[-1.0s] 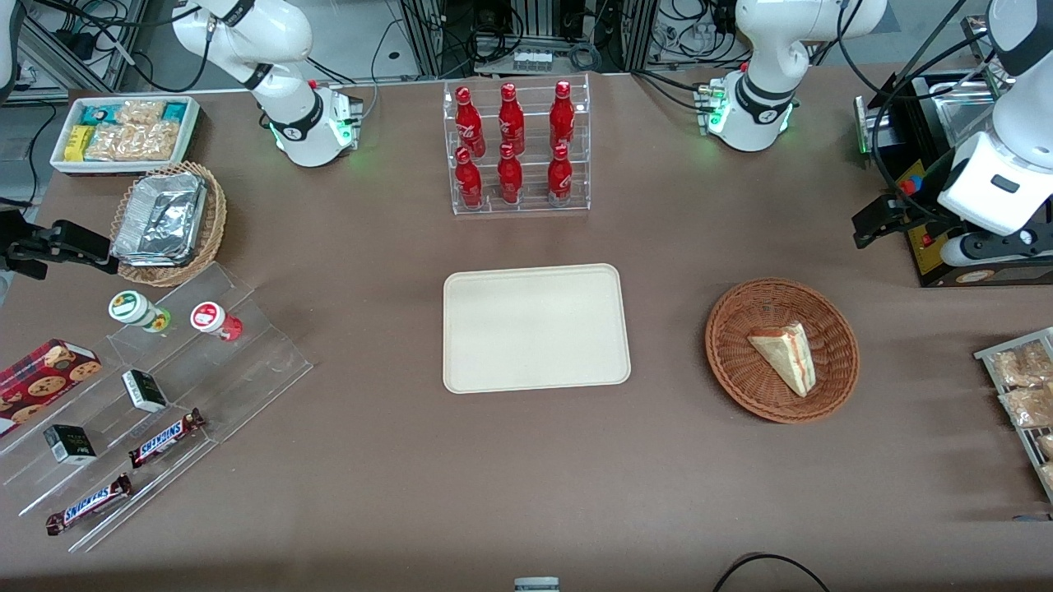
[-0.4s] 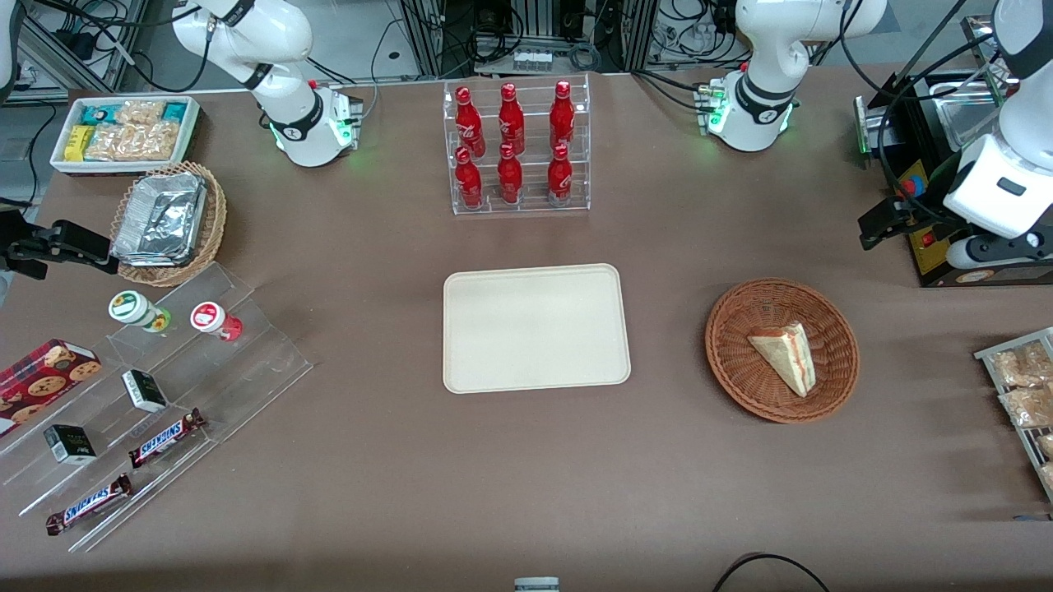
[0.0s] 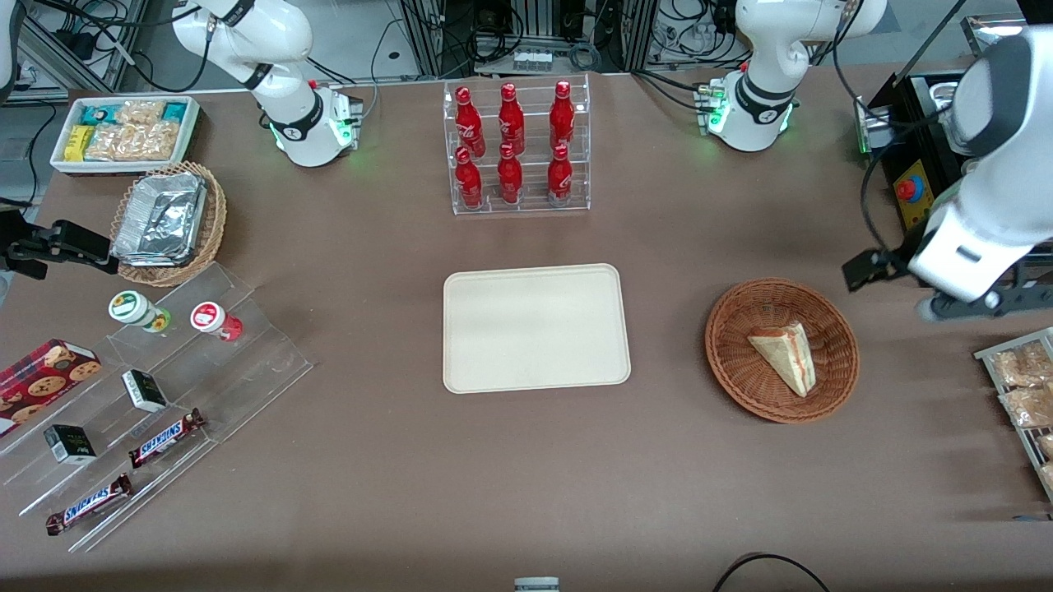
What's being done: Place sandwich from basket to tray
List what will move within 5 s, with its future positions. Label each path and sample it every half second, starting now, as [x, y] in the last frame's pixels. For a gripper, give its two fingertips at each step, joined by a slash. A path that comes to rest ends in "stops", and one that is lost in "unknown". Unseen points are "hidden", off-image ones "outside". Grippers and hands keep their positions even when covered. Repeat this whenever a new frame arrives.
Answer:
triangular sandwich: [786, 357] [786, 357] [786, 357] [786, 357] [786, 357] [787, 356] [791, 354] [739, 346] [655, 340] [587, 325] [548, 316]
gripper: [852, 285]/[916, 277] [812, 336]/[865, 324] [786, 344]/[828, 325] [780, 348]/[820, 328] [775, 353]/[813, 334] [781, 350]/[798, 341] [790, 343]/[798, 339] [746, 331]/[754, 328] [650, 319]/[658, 319] [581, 308]/[589, 308] [546, 303]/[553, 303]

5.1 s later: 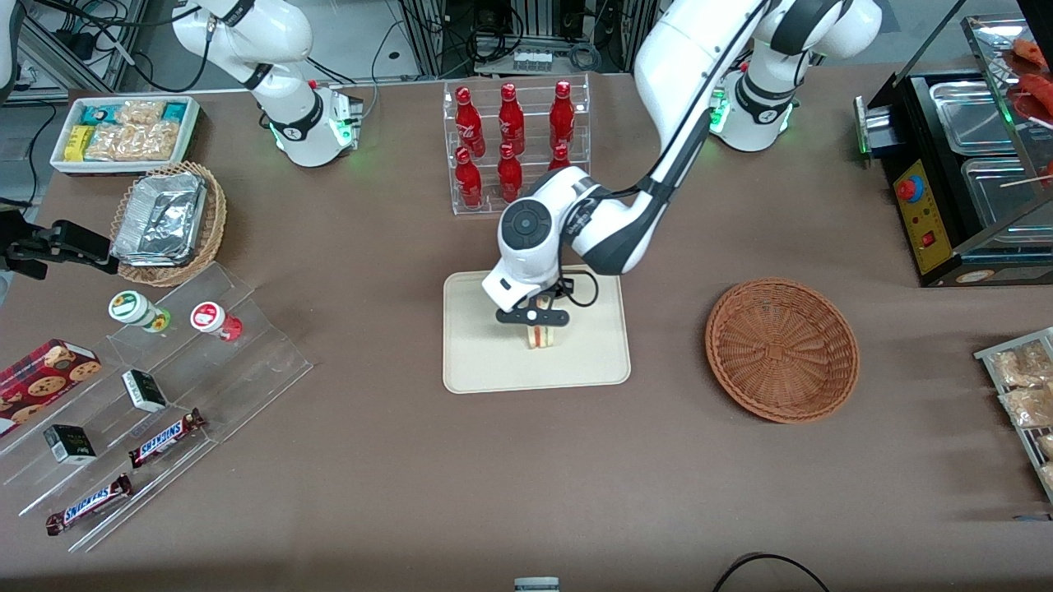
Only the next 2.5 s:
gripper: [537, 299]/[544, 299] [528, 298]/[540, 299] [512, 295]/[555, 296] [548, 295]/[600, 290] [671, 298]/[729, 284] [782, 271]/[844, 258]

